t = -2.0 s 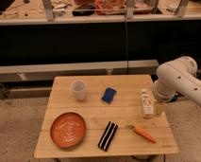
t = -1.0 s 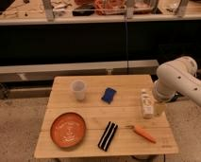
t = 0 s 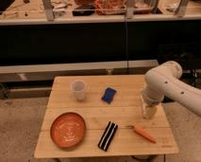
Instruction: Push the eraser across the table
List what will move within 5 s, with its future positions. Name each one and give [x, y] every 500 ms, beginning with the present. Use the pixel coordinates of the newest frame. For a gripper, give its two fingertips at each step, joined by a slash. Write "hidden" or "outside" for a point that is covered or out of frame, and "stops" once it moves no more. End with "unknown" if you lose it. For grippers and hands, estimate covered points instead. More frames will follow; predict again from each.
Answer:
robot's right gripper: [149, 119]/[142, 97] [144, 123]/[136, 101] [139, 126]/[129, 105] [134, 129]/[124, 109] [132, 133]/[120, 113] [131, 137]/[117, 117] [130, 140]/[116, 121] [130, 143]/[115, 123] [130, 145]/[115, 126] [126, 144]/[117, 132] [121, 142]/[117, 138]

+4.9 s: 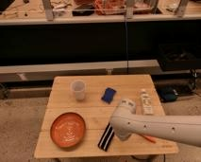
black eraser with white stripes: [108, 136] [108, 136] [108, 136] [107, 135] [106, 135] [105, 134] [104, 133] [103, 132] [102, 132] [101, 131] [100, 131]
robot's right gripper: [123, 143]/[118, 137] [118, 141]/[116, 139] [114, 139]/[112, 137] [112, 137]/[110, 135] [112, 137]/[110, 135] [111, 136]/[109, 134] [110, 135]/[108, 133] [108, 134]/[106, 132] [107, 133]/[105, 132] stops

